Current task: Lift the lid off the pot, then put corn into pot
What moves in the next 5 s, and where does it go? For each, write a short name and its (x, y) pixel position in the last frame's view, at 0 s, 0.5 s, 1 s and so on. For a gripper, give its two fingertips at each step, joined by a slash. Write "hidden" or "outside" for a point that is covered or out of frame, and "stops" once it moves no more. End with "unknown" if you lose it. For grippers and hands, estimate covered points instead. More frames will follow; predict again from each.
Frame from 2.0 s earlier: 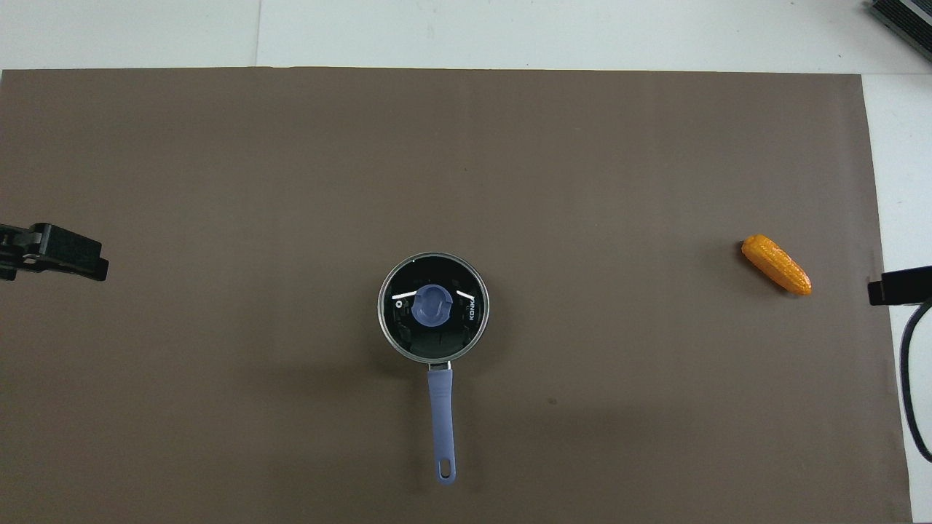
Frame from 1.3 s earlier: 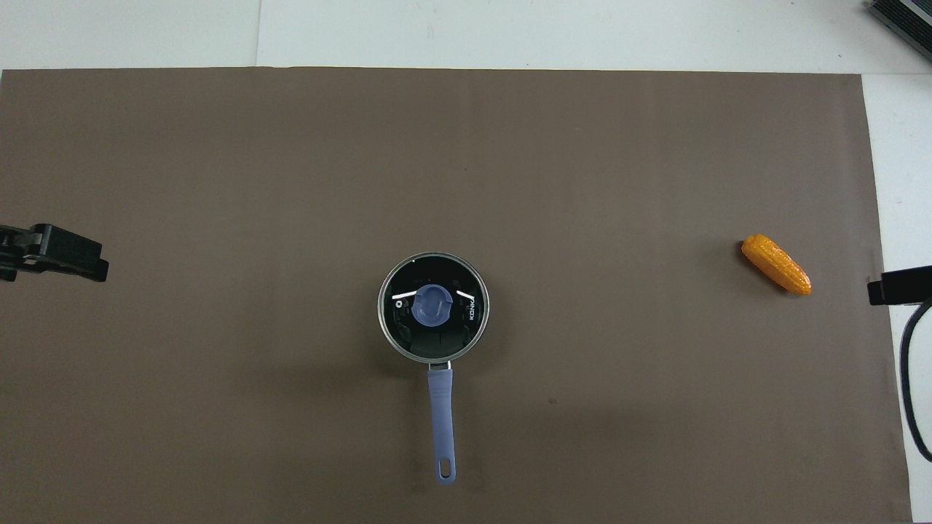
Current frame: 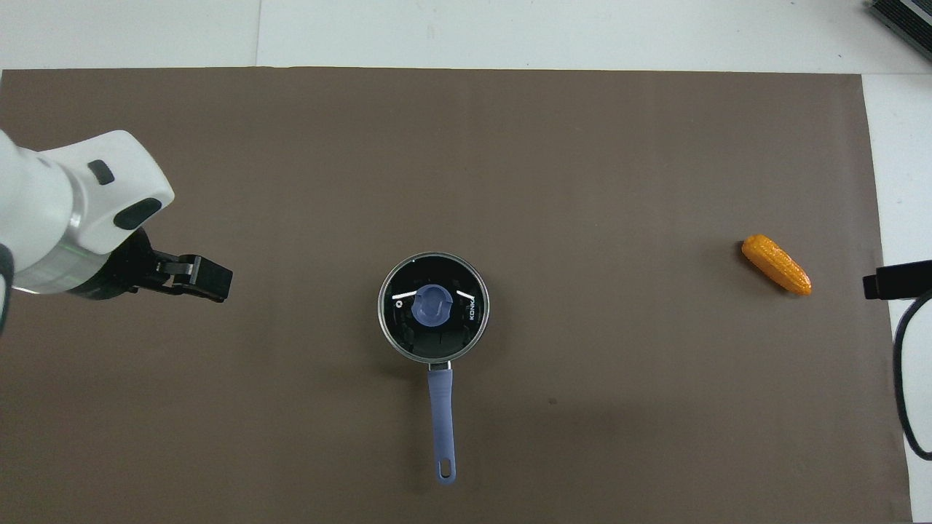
glass lid with blue knob: (433, 307) (433, 307) (433, 307) (433, 307) (432, 307) (430, 303) (414, 291) (343, 269) (255, 254) (195, 261) (169, 281)
yellow corn cob: (776, 265) (776, 265) (776, 265) (776, 265) (776, 265) (776, 265) (777, 263) (787, 253) (766, 244) hidden hidden
robot's left gripper: (296, 304)/(219, 294) (395, 295)/(326, 291) (448, 284)/(389, 282) (455, 299)/(398, 297) (450, 302)/(406, 301) (443, 307)/(407, 304) (431, 288)/(392, 287) (358, 259)/(317, 260) (261, 240)/(219, 239) (186, 256)/(146, 254) (149, 284)/(113, 283)
robot's right gripper: outside/(870, 287) outside/(848, 286) (839, 259)/(773, 273) (805, 243)/(760, 273) (800, 240)/(768, 276) (791, 247)/(762, 282) (776, 261)/(763, 275) (782, 255)/(768, 266) (778, 236)/(758, 243) (700, 240)/(676, 243) (572, 264)/(548, 264)

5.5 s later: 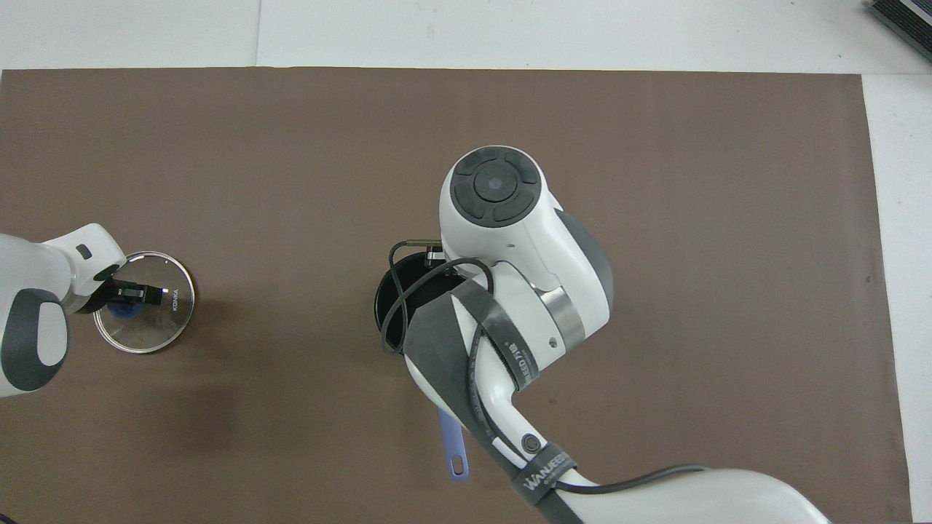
robot's left gripper: (150, 295)/(106, 291) (145, 266)/(84, 260) (200, 245)/(137, 240) (157, 251)/(85, 247) (107, 271)/(23, 265) (86, 274)/(1, 270) stops
robot's right gripper: (487, 276)/(464, 273) (442, 290)/(421, 288) (441, 302)/(421, 300) (445, 307)/(425, 305) (439, 312)/(417, 311) (461, 305)/(408, 300) (510, 256)/(452, 247) (651, 219)/(584, 209) (804, 234)/(725, 228) outside/(845, 256) outside/(870, 260)

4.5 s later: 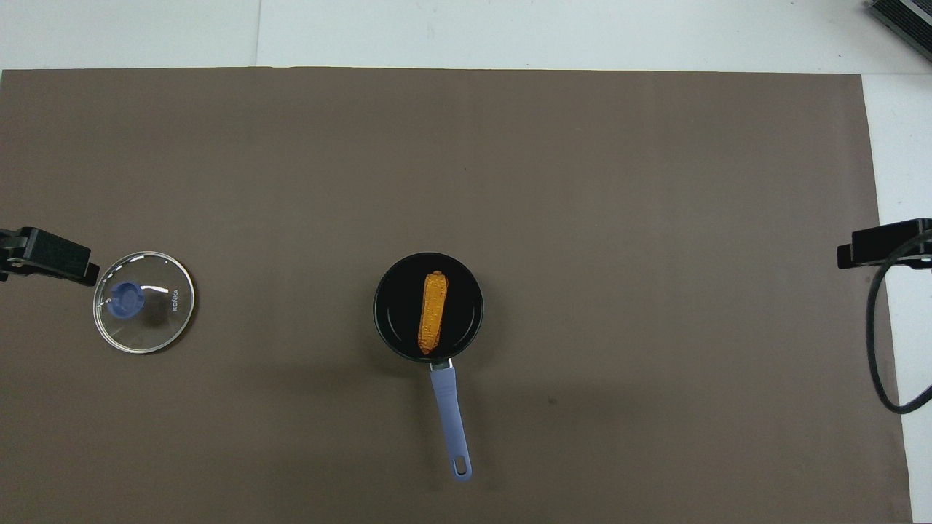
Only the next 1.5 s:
robot's right gripper: outside/(846, 256) outside/(870, 260) outside/(848, 266) outside/(851, 266)

